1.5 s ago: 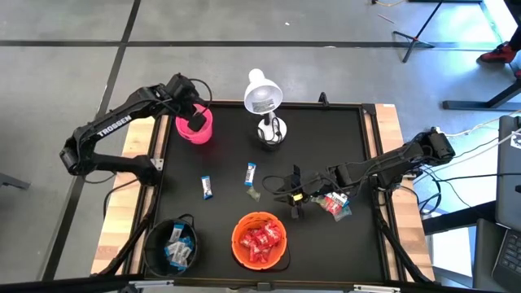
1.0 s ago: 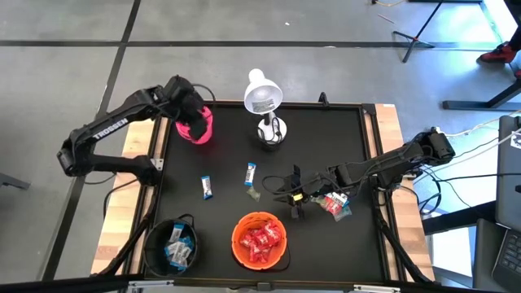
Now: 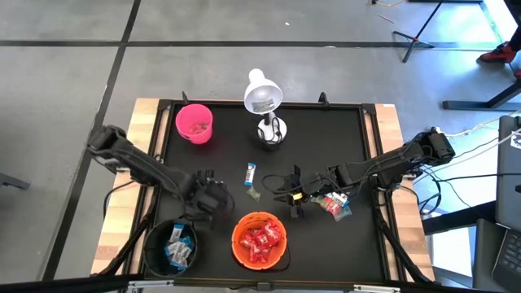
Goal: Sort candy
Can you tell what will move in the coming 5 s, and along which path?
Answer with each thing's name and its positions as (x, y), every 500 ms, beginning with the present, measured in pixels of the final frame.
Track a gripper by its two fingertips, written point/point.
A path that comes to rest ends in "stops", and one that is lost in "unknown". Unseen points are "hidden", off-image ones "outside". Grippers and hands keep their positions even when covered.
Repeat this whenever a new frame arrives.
left gripper: (214, 186)/(201, 192) (213, 186)/(202, 191) (212, 186)/(203, 190) (212, 186)/(205, 190) (213, 182)/(204, 188) (216, 180)/(204, 187) (220, 181)/(207, 188) (219, 181)/(211, 186) (219, 182)/(214, 185) (214, 183)/(208, 189) (212, 184)/(201, 194)

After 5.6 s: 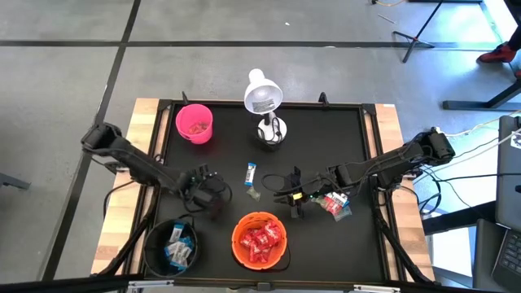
blue and white candy bar: hidden hidden hidden hidden hidden (192, 219) (176, 234) (169, 245) (183, 240) stops
left gripper: (217, 184)/(205, 194) (217, 185)/(208, 192) (215, 186)/(211, 189) (217, 183)/(213, 187) (218, 186)/(214, 189) (202, 206)/(198, 209) (177, 231)/(174, 235) (164, 242)/(162, 252) (178, 220)/(177, 235) (206, 194)/(207, 204) (228, 191)/(228, 200)
right gripper: (274, 195)/(274, 201) (274, 195)/(274, 201) (274, 195)/(274, 201) (274, 195)/(274, 201) (274, 195)/(274, 201) (274, 195)/(274, 201) (274, 195)/(274, 201) (274, 195)/(274, 201) (280, 193)/(281, 200) (299, 187)/(301, 194) (316, 186)/(317, 195)

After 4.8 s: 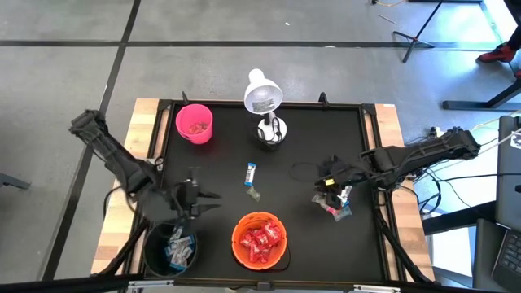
small clear-wrapped candy: (318, 199) (318, 199) (318, 199) (317, 199) (312, 200) (305, 200) (287, 188) (273, 175) (267, 171) (264, 171) (253, 161)
left gripper: (221, 196)/(221, 205) (238, 183)/(238, 192) (242, 177)/(242, 189) (243, 175)/(243, 189) (244, 175)/(244, 188) (246, 175)/(246, 188) (257, 176)/(257, 190) (268, 173)/(269, 187) (272, 171)/(272, 181) (271, 171)/(271, 175) (256, 161)/(257, 164)
right gripper: (313, 184)/(315, 191) (319, 190)/(320, 199) (318, 194)/(320, 201) (315, 197)/(317, 201) (311, 198)/(312, 202) (304, 197)/(305, 201) (284, 184)/(284, 188) (271, 172)/(271, 175) (266, 168)/(265, 171) (265, 167)/(263, 174) (278, 159)/(276, 175)

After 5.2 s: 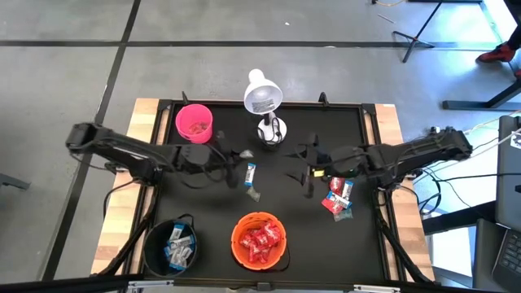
small clear-wrapped candy: (246, 154) hidden hidden (201, 145) (218, 156) (231, 164) hidden hidden hidden hidden hidden
left gripper: (247, 155)/(248, 158) (203, 142)/(200, 144) (200, 141)/(197, 143) (205, 144)/(201, 147) (219, 156)/(217, 158) (232, 165)/(230, 168) (236, 165)/(233, 168) (240, 166)/(237, 168) (238, 162)/(235, 165) (211, 143)/(207, 146) (202, 132)/(195, 136)
right gripper: (285, 155)/(284, 173) (287, 155)/(285, 172) (289, 158)/(287, 174) (292, 160)/(290, 176) (297, 160)/(295, 177) (300, 160)/(298, 179) (299, 161)/(297, 180) (298, 162)/(295, 181) stops

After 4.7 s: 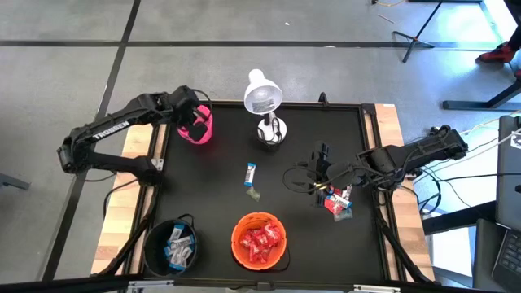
blue and white candy bar: (340, 200) (340, 199) (340, 201) hidden hidden hidden (328, 202) (325, 206) stops
left gripper: (200, 136)/(195, 138) (203, 129)/(195, 135) (216, 128)/(213, 136) (231, 152)/(229, 162) (240, 173)/(239, 182) (242, 174)/(241, 183) (244, 174)/(243, 184) (247, 177)/(246, 186) stops
right gripper: (297, 164)/(294, 182) (300, 167)/(297, 186) (320, 186)/(319, 202) (331, 194)/(332, 209) (331, 194)/(333, 209) (329, 193)/(332, 208) (326, 196)/(329, 208) (323, 199)/(327, 210) (323, 201)/(326, 213) stops

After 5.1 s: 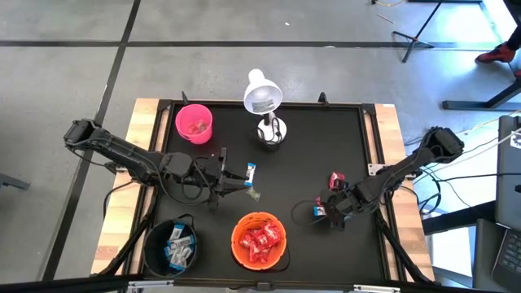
blue and white candy bar: (325, 210) (326, 211) (322, 214) (320, 216) (319, 216) (306, 207) (292, 199) (280, 196) (277, 195) (255, 197) (227, 201)
left gripper: (248, 178)/(247, 187) (248, 178)/(247, 187) (248, 177)/(247, 186) (248, 177)/(247, 186) (248, 177)/(247, 186) (257, 185)/(256, 194) (268, 188)/(266, 199) (278, 188)/(276, 201) (276, 191)/(274, 198) (252, 195)/(251, 198) (223, 197)/(221, 201)
right gripper: (324, 203)/(326, 216) (321, 205)/(323, 216) (317, 209)/(320, 220) (316, 211)/(318, 220) (315, 213)/(317, 218) (303, 205)/(304, 209) (291, 198)/(291, 202) (279, 194)/(279, 198) (279, 192)/(280, 201) (284, 188)/(284, 206) (292, 186)/(291, 205)

